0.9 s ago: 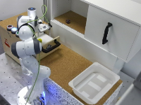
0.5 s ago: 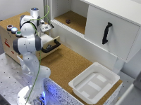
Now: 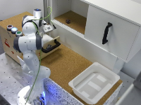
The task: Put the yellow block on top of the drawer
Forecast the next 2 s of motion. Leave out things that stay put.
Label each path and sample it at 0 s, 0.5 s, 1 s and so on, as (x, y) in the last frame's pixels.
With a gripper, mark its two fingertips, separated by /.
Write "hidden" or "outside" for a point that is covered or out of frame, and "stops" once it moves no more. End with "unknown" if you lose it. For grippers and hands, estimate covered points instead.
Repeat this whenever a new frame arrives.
gripper: (43, 34)/(36, 37) (44, 35)/(38, 38) (44, 36)/(38, 39) (43, 38)/(39, 39) (43, 36)/(40, 37)

